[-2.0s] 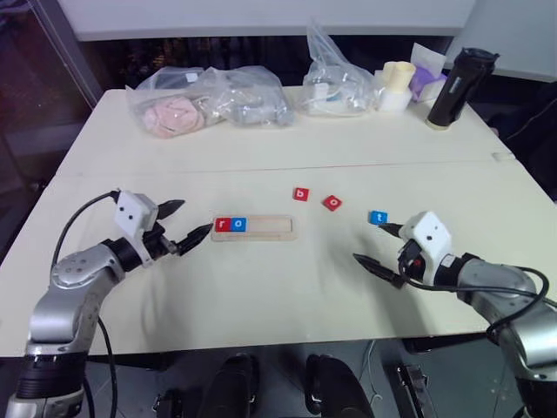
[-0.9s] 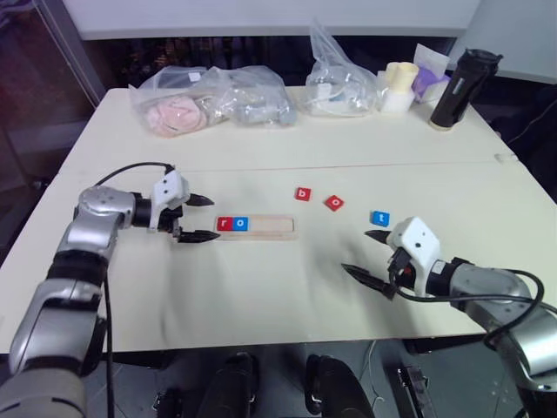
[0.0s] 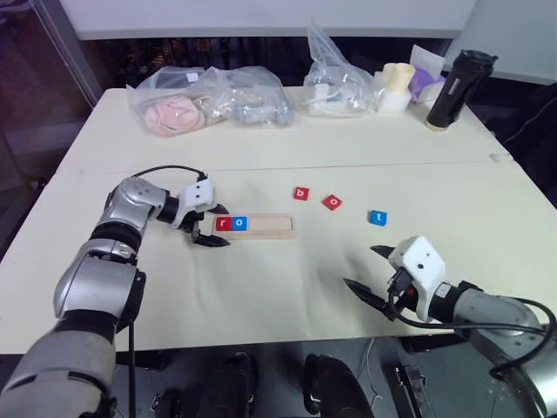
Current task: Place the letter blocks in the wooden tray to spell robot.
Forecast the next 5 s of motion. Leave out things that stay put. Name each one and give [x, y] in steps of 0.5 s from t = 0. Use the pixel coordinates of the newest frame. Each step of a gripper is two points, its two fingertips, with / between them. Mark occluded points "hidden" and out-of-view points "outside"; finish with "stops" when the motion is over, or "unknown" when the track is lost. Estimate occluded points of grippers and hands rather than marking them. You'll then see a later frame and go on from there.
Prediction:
wooden tray: [253, 226] [257, 226] [274, 233] [296, 243] [307, 255] [308, 262] [308, 266] [308, 266] [307, 266] [306, 265] [300, 266]
red letter r block: [224, 224] [225, 226] [242, 230] [264, 236] [274, 250] [275, 259] [276, 264] [276, 264] [275, 262] [275, 257] [268, 259]
blue letter o block: [239, 224] [241, 225] [259, 230] [280, 239] [292, 251] [293, 259] [293, 263] [293, 264] [292, 262] [292, 259] [285, 260]
left gripper: [230, 213]/[231, 244] [231, 215]/[232, 242] [248, 219]/[248, 247] [270, 226]/[269, 255] [279, 238]/[280, 269] [279, 246]/[282, 278] [279, 251]/[283, 284] [278, 249]/[283, 287] [276, 245]/[281, 282] [274, 239]/[278, 276] [221, 152]/[242, 181]
right gripper: [343, 279]/[369, 247] [343, 277]/[369, 246] [339, 273]/[365, 241] [336, 276]/[362, 244] [332, 278]/[357, 247] [331, 279]/[356, 248] [331, 280]/[355, 248] [331, 279]/[355, 246] [330, 278]/[354, 245] [327, 277]/[351, 244] [303, 193]/[335, 174]

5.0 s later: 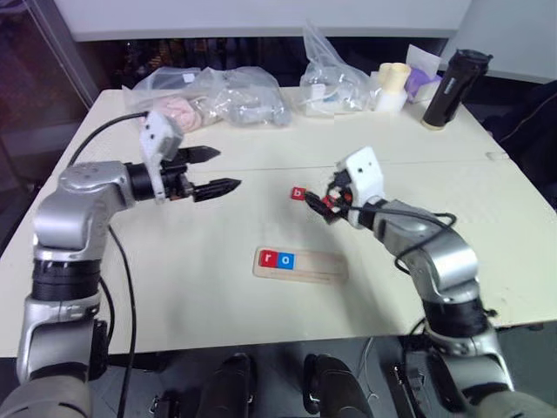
red letter b block: [298, 193] [294, 193] [290, 192] [302, 193] [358, 220] [389, 253] [386, 260] [386, 260] [387, 260] [347, 257] [312, 256]
red letter o block: [330, 202] hidden hidden hidden hidden [352, 202] stops
blue letter t block: hidden hidden [365, 214] [363, 214] hidden [372, 216] stops
left gripper: [221, 152]/[242, 181] [217, 184]/[239, 212] [210, 188]/[236, 214] [214, 186]/[241, 211] [234, 195]/[256, 223] [247, 210]/[265, 242] [248, 211]/[265, 244] [250, 217]/[263, 253] [247, 218]/[262, 253] stops
right gripper: [303, 193]/[335, 174] [285, 189]/[319, 185] [271, 196]/[304, 192] [293, 198]/[312, 194] [348, 225]/[367, 219] [378, 256]/[400, 245] [372, 261]/[401, 240] [381, 286]/[387, 249] [383, 282]/[386, 246] [347, 270]/[348, 246] [313, 266]/[314, 246]

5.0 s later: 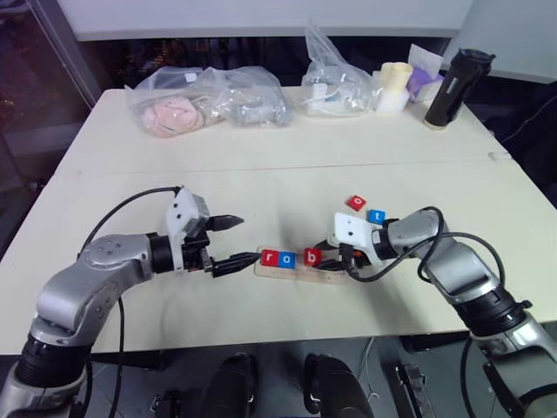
red letter b block: [312, 256] [305, 261] stops
right gripper: [313, 266]/[314, 246] [307, 272]/[307, 252] [302, 281]/[302, 243] [303, 268]/[305, 231] [299, 273]/[303, 235] [296, 271]/[300, 234] [295, 270]/[298, 233] [296, 270]/[299, 231] [298, 265]/[301, 226] [300, 260]/[303, 221] [329, 179]/[363, 171]

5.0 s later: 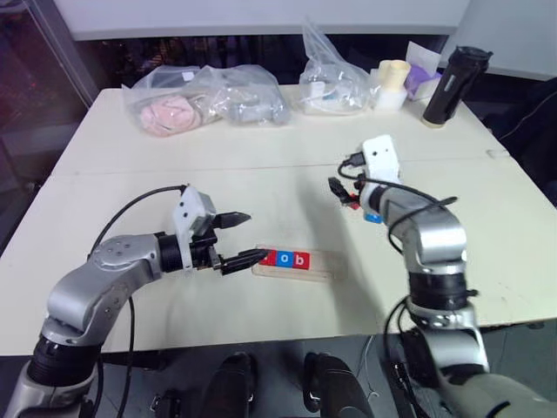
red letter o block: [354, 201] hidden hidden hidden [381, 213] [375, 253] [377, 259] [379, 264] [380, 256] [375, 263] [372, 265]
right gripper: [329, 179]/[363, 171] [322, 188]/[357, 186] [317, 193]/[353, 201] [333, 193]/[352, 202] [372, 218]/[392, 211] [366, 259]/[385, 251] [375, 276]/[385, 253] [385, 294]/[385, 256] [380, 293]/[382, 250] [377, 294]/[375, 252] [373, 279]/[376, 239]

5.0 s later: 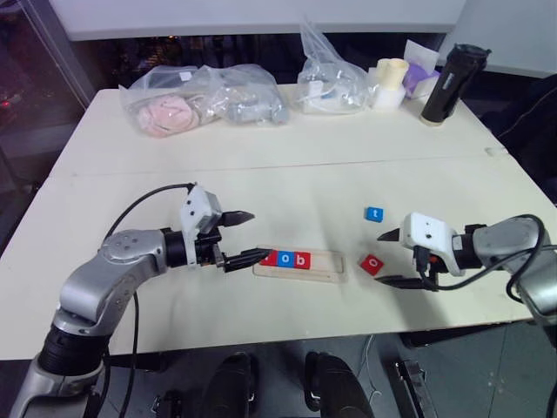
red letter o block: [372, 265] [372, 265] [372, 264] [357, 244] [326, 254] [320, 258] [321, 264] [321, 262] [321, 259] stops
left gripper: [255, 216]/[272, 251] [255, 216]/[272, 251] [256, 215]/[273, 250] [257, 215]/[274, 250] [254, 222]/[268, 259] [246, 226]/[259, 264] [251, 228]/[261, 268] stops
right gripper: [373, 279]/[376, 239] [361, 284]/[376, 253] [361, 273]/[378, 255] [352, 254]/[355, 233] [324, 265]/[325, 244] [317, 268]/[318, 247] [314, 275]/[317, 247] [321, 272]/[324, 236] [325, 271]/[326, 234] [327, 265]/[327, 227] [332, 257]/[337, 221]

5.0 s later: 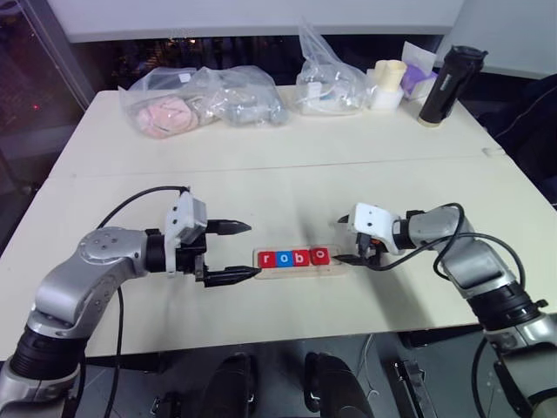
blue letter t block: hidden hidden [372, 214] [373, 214] [369, 212] [373, 229] [378, 251] [381, 257] stops
right gripper: [332, 257]/[337, 221] [326, 255]/[331, 219] [357, 206]/[379, 176] [355, 209]/[391, 204] [359, 213]/[382, 210] [364, 233]/[383, 227] [369, 254]/[388, 248] [369, 275]/[389, 243] [384, 277]/[386, 241] [384, 279]/[383, 242] [380, 270]/[379, 246]

